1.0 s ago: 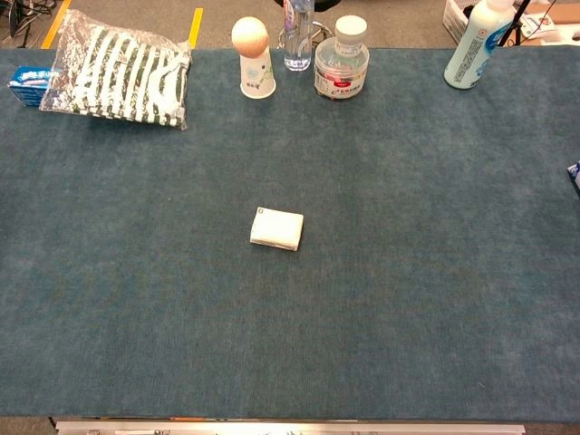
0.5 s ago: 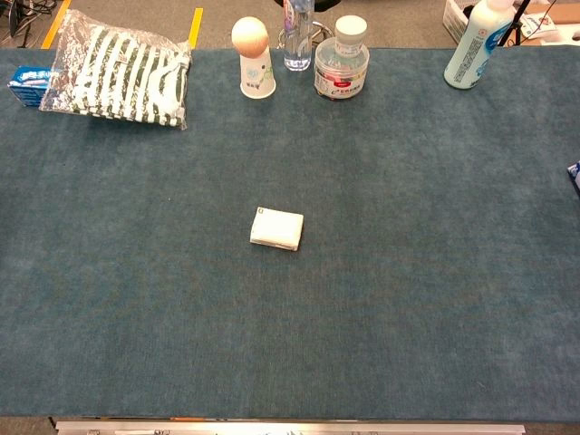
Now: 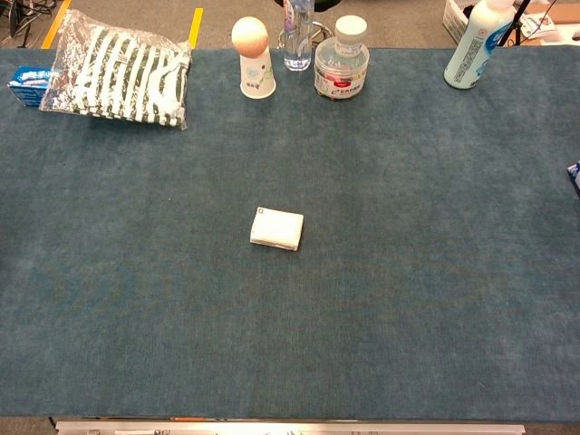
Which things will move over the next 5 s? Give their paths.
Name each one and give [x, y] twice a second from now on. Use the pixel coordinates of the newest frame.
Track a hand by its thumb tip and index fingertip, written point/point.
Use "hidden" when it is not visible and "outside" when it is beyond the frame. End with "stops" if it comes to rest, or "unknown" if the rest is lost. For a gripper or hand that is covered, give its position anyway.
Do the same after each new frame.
left robot hand: outside outside [30, 233]/[5, 241] [48, 245]/[60, 190] [102, 255]/[130, 205] [156, 227]/[177, 219] [171, 221]/[192, 215] [205, 221]/[225, 219] [218, 220]/[246, 212] [232, 234]/[259, 223] [237, 246]/[265, 235]

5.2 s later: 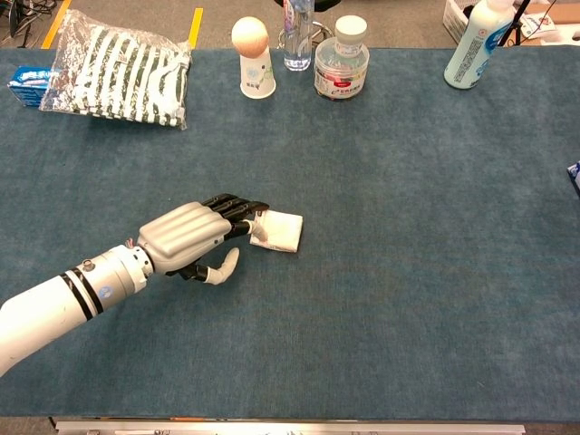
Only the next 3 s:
left robot hand: [237, 250]/[265, 239] [233, 250]/[262, 241] [239, 242]/[270, 233] [165, 213]/[197, 206] [93, 206]/[124, 201] outside outside

